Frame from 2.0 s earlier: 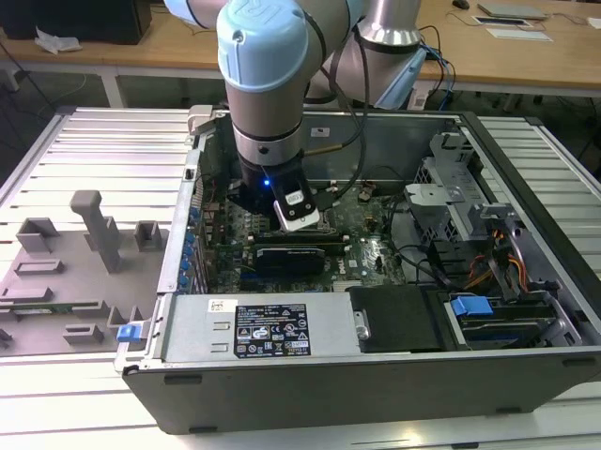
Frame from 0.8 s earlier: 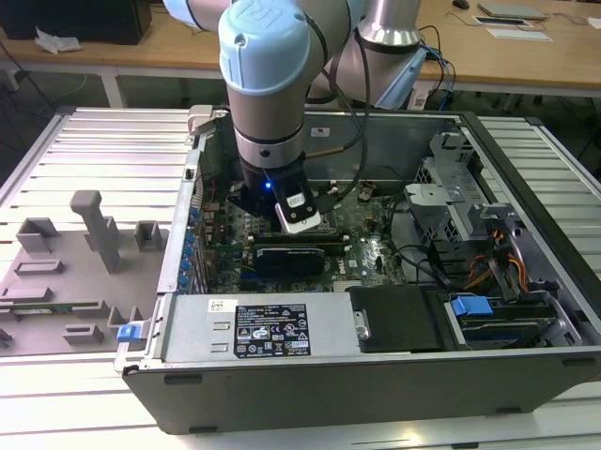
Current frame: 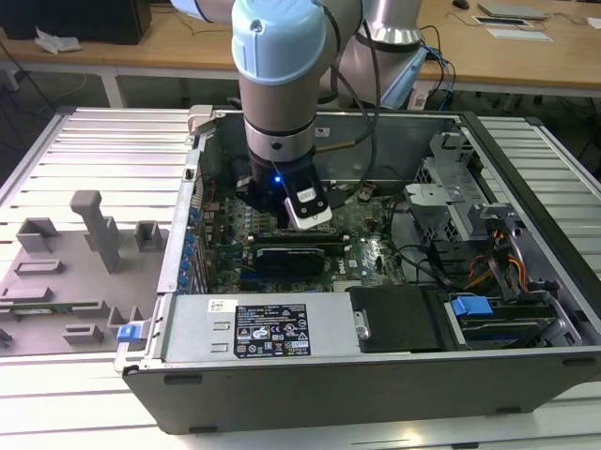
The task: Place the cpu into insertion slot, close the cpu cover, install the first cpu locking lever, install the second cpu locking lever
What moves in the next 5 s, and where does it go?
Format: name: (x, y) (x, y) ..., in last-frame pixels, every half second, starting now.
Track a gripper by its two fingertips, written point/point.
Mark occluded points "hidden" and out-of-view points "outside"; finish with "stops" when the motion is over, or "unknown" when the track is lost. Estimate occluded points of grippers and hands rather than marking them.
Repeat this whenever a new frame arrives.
gripper: (284, 224)/(284, 224) (284, 227)/(284, 227) (281, 230)/(280, 230) (279, 232)/(279, 232) (279, 232)/(278, 232) (278, 234)/(277, 234) (277, 234)/(277, 234) (277, 225)/(277, 225) (279, 218)/(279, 218) (293, 218)/(292, 218) (303, 218)/(303, 218)

